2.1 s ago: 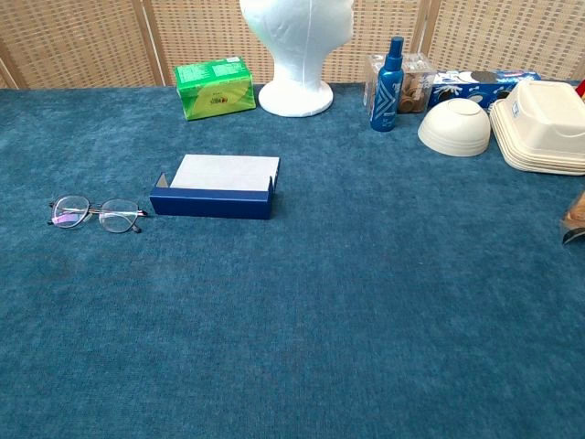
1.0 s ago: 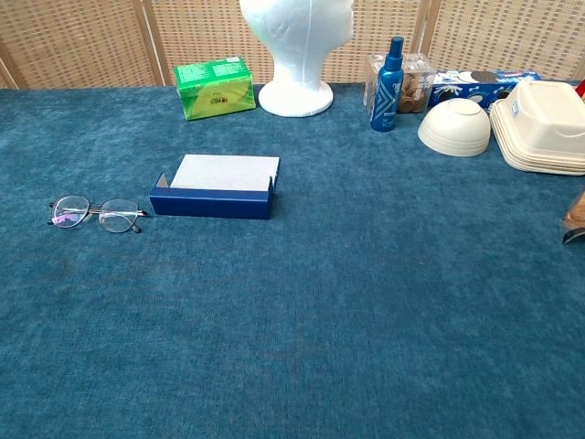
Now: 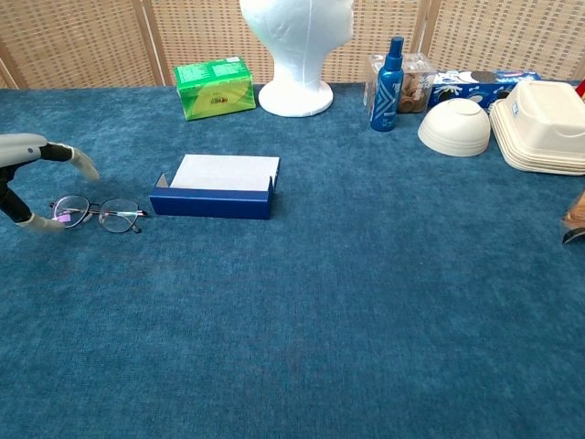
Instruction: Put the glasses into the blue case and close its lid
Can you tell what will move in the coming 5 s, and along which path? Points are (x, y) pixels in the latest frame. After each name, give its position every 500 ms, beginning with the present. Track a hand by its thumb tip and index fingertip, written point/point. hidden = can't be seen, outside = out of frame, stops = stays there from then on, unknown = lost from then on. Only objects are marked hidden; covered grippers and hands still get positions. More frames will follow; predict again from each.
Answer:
wire-frame glasses: (97, 214) (97, 214) (95, 218) (92, 218) (94, 189) (115, 136) (169, 128) (221, 144) (233, 166) (221, 174) (223, 176)
five-fingered robot hand: (63, 226)/(97, 178) (89, 229)/(115, 194) (95, 224)/(107, 211) (93, 220)/(95, 214) (91, 189)/(92, 183) (109, 134)/(112, 128) (164, 125)/(167, 120) (217, 140)/(220, 136) (230, 162)/(233, 156) (217, 166)/(223, 156) (209, 160)/(227, 137)

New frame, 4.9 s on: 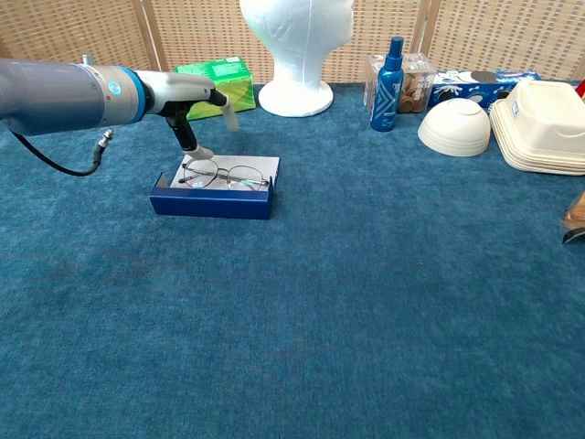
wire-frame glasses: (223, 177) (225, 175) (232, 182) (231, 183) (229, 185) (219, 189) (217, 190) (216, 190) (208, 191) (192, 190) (173, 191)
blue glasses case: (217, 187) (217, 187) (217, 187) (217, 187) (217, 188) (209, 192) (207, 193) (207, 193) (200, 193) (185, 191) (171, 192)
five-fingered robot hand: (212, 155)/(233, 129) (195, 180)/(205, 170) (202, 169)/(215, 158) (224, 171)/(238, 158) (232, 184)/(248, 170) (211, 190)/(227, 178) (234, 179)/(250, 165) (274, 185)/(286, 172) (258, 194)/(266, 187) (239, 194)/(246, 187) (204, 203)/(211, 195)

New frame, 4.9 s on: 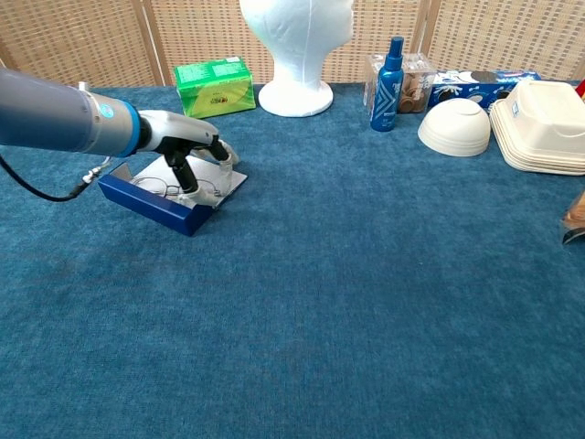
wire-frame glasses: (175, 190) (164, 194) (162, 195) (162, 195) (160, 195) (149, 197) (131, 198) stops
blue glasses case: (173, 192) (166, 194) (164, 194) (164, 194) (162, 194) (154, 194) (143, 192) stops
five-fingered robot hand: (217, 200)/(223, 193) (154, 212)/(165, 204) (135, 197)/(147, 187) (167, 206)/(178, 193) (177, 224)/(182, 212) (136, 232)/(138, 222) (85, 218)/(86, 209) (38, 179)/(40, 170) (26, 189)/(38, 173) (55, 193)/(70, 166) (79, 192)/(90, 164)

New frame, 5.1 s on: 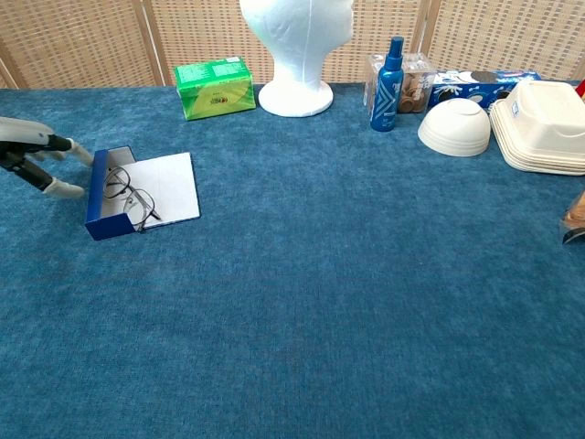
wire-frame glasses: (130, 198) (152, 201) (178, 199) (186, 204) (187, 205) (187, 205) (187, 205) (195, 203) (207, 205) (211, 206) (214, 206)
blue glasses case: (143, 192) (168, 197) (193, 206) (196, 214) (196, 215) (196, 215) (196, 215) (199, 215) (211, 218) (215, 219) (216, 219)
five-fingered robot hand: (83, 192)/(93, 165) (152, 184)/(155, 152) (211, 184)/(218, 150) (224, 197)/(239, 162) (204, 170)/(221, 130) (90, 215)/(101, 202) (103, 234)/(115, 218) (131, 232)/(140, 216) (150, 230)/(166, 209) (144, 228)/(157, 209) (138, 239)/(152, 219)

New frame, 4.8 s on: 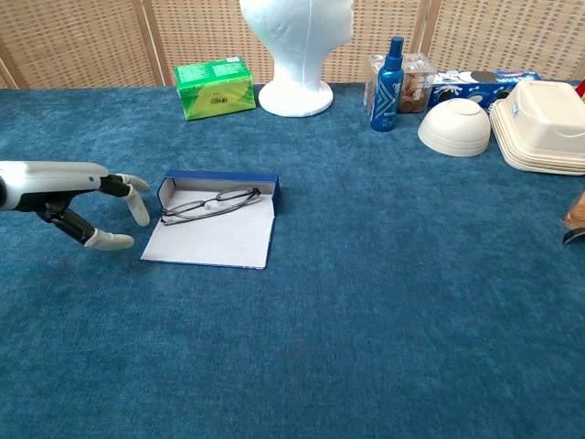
wire-frame glasses: (211, 206) (218, 206) (223, 207) (223, 207) (223, 207) (223, 207) (223, 207) (223, 207) (228, 204) stops
five-fingered robot hand: (133, 241)/(145, 224) (145, 236)/(161, 212) (154, 233)/(170, 207) (155, 234)/(161, 223) (177, 224)/(175, 215) (191, 221)/(181, 213) (198, 213)/(184, 206) (197, 222)/(184, 215) (202, 222)/(186, 215) (210, 212)/(195, 204) (231, 173)/(224, 164)

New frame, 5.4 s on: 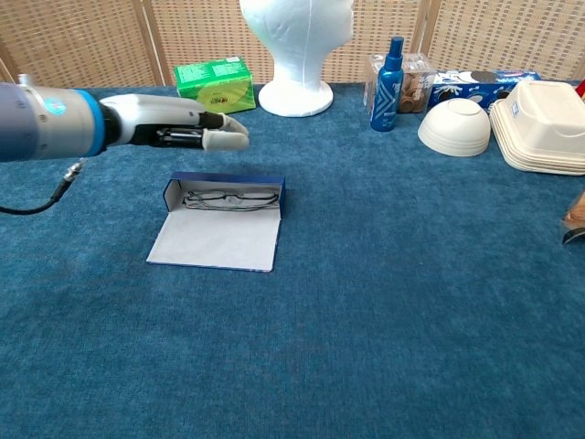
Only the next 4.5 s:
wire-frame glasses: (230, 200) (230, 200) (205, 212) (171, 230) (144, 246) (144, 247) (144, 248) (166, 263) (182, 274) (184, 275)
blue glasses case: (220, 220) (220, 220) (192, 235) (157, 257) (129, 276) (129, 276) (131, 277) (153, 295) (172, 308) (175, 310)
five-fingered robot hand: (248, 142)/(247, 133) (291, 166)/(281, 159) (266, 182)/(261, 177) (227, 195)/(230, 200) (182, 187)/(198, 206) (156, 174)/(177, 195) (120, 191)/(142, 211) (132, 216)/(157, 230) (136, 227)/(169, 238) (167, 191)/(191, 203)

